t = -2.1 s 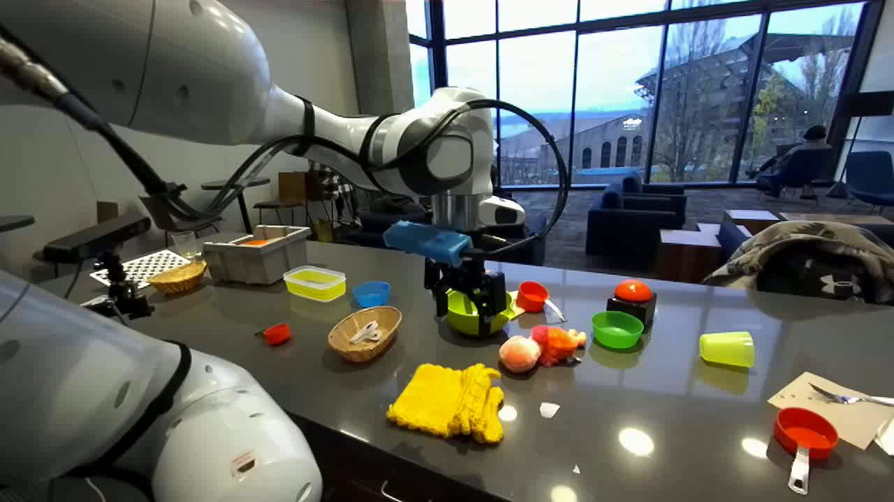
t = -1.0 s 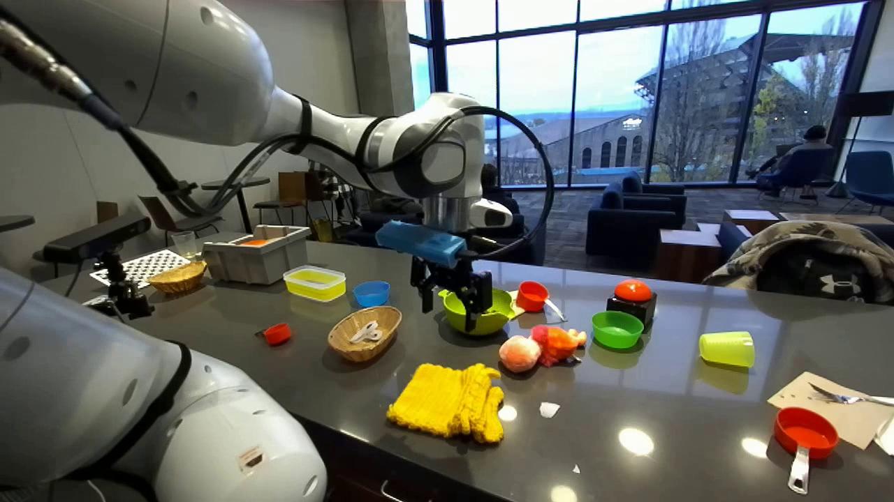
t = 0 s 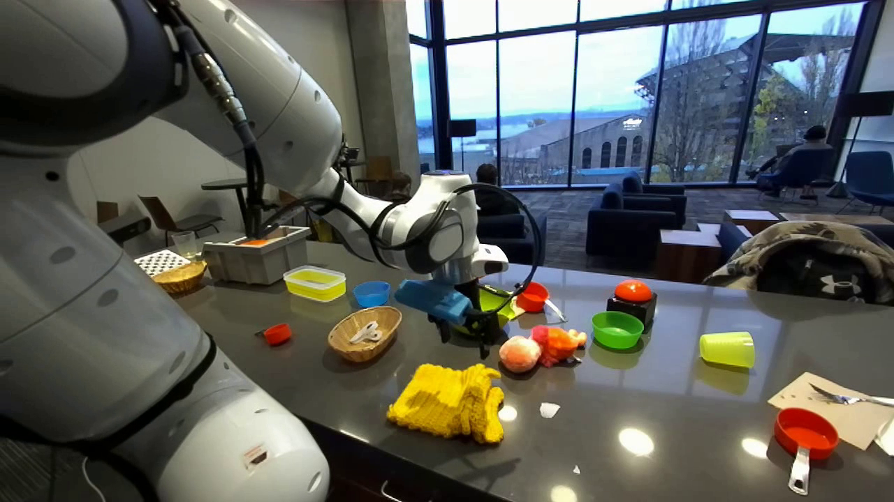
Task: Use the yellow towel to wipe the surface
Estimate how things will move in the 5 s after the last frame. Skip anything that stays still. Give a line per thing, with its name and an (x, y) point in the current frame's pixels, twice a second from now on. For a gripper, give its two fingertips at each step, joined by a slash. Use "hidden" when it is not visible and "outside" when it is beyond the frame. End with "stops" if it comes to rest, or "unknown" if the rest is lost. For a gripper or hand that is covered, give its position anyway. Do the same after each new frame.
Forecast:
yellow knitted towel: (448, 402) (448, 402) (448, 402) (448, 402) (448, 402) (448, 401) (447, 401) (446, 400) (450, 401) (460, 401) (472, 400)
gripper: (484, 356)/(448, 342) (485, 357)/(448, 344) (482, 363)/(444, 350) (481, 373)/(441, 362) (481, 382)/(441, 373) (479, 393)/(446, 385) (469, 393)/(458, 391) (464, 397)/(461, 396) (474, 397)/(471, 396) (489, 390)/(486, 388) (501, 398)/(498, 397)

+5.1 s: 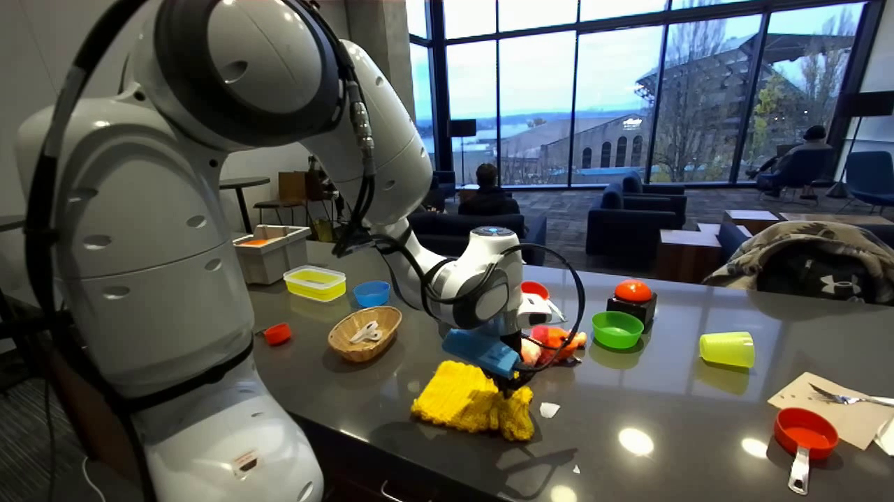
yellow knitted towel: (475, 400) (505, 407) (536, 414) (567, 422) (597, 434) (594, 436) (568, 434) (527, 426) (505, 422) (498, 420) (521, 430)
white paper scrap: (549, 410) (576, 418) (602, 426) (630, 435) (666, 452) stops
gripper: (507, 398)/(504, 397) (536, 401)/(533, 399) (569, 412)/(566, 410) (609, 428)/(606, 426) (647, 449)/(643, 446) (635, 449)/(632, 446) (590, 441)/(587, 439) (529, 431)/(526, 429) (485, 420)/(482, 419) (495, 425)/(492, 423) (535, 438)/(532, 436)

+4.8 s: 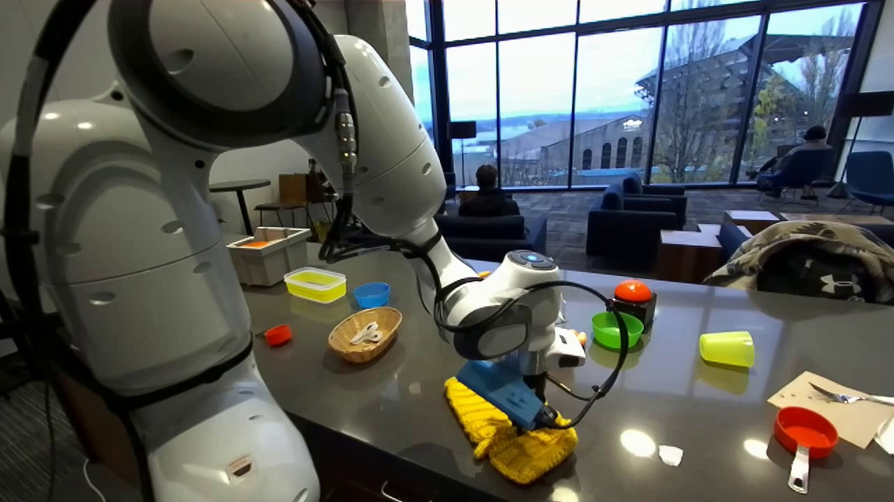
yellow knitted towel: (511, 427) (536, 435) (580, 435) (623, 437) (652, 440) (649, 438) (608, 429) (569, 423) (533, 420) (497, 417) (502, 431)
white paper scrap: (669, 455) (669, 455) (672, 456) (713, 463) (748, 472) (757, 475) stops
gripper: (521, 434)/(518, 432) (553, 439)/(550, 437) (602, 444)/(599, 441) (645, 448)/(642, 445) (685, 455)/(682, 452) (683, 454)/(680, 450) (625, 436)/(622, 433) (557, 426)/(554, 424) (488, 424)/(485, 422) (475, 416)/(473, 414) (510, 438)/(508, 436)

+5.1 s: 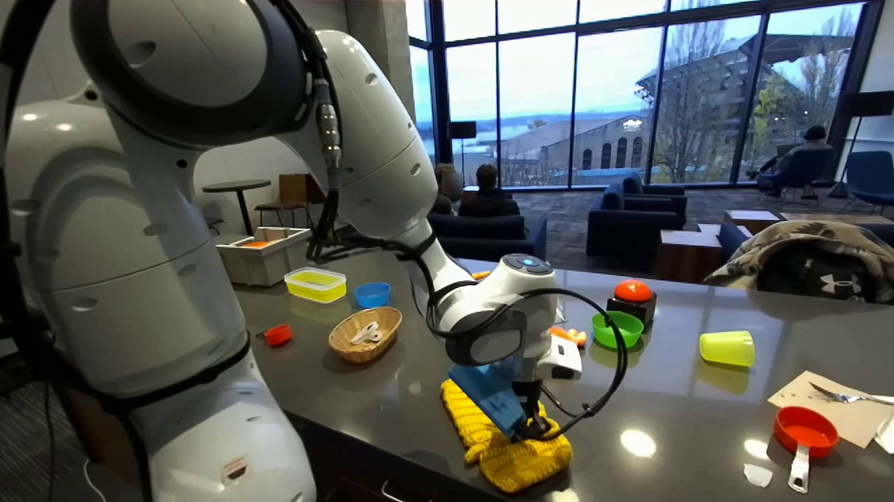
yellow knitted towel: (506, 434) (527, 445) (555, 443) (600, 446) (637, 449) (669, 452) (688, 454) (694, 454) (689, 450) (643, 441) (586, 433)
gripper: (516, 442)/(513, 439) (541, 453)/(539, 450) (575, 454)/(572, 450) (616, 457)/(613, 454) (672, 475)/(669, 471) (705, 483)/(703, 479) (724, 484)/(722, 480) (731, 483)/(729, 479) (721, 473)/(719, 469) (648, 445)/(646, 442) (555, 439)/(553, 437)

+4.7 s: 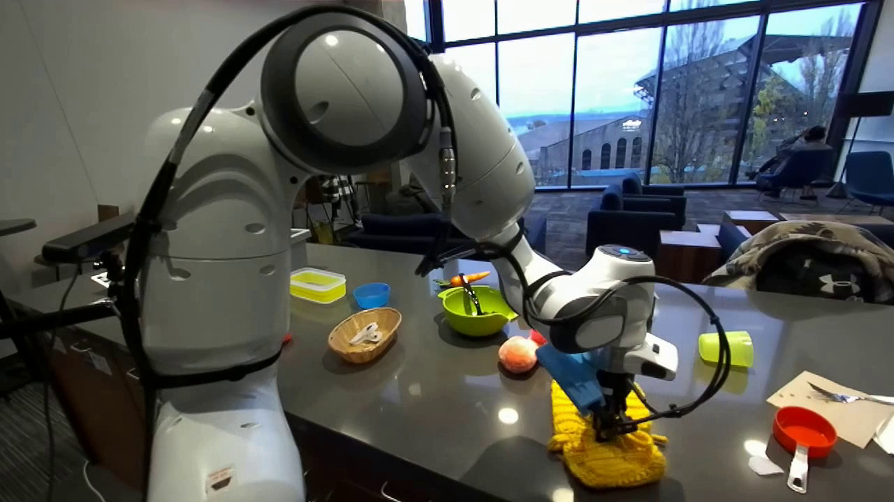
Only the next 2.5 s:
yellow knitted towel: (606, 434) (569, 432) (546, 431) stops
gripper: (600, 440)/(598, 437) (542, 439)/(540, 437) (542, 440)/(540, 437) (550, 443)/(535, 425) (561, 415)/(528, 383) unknown

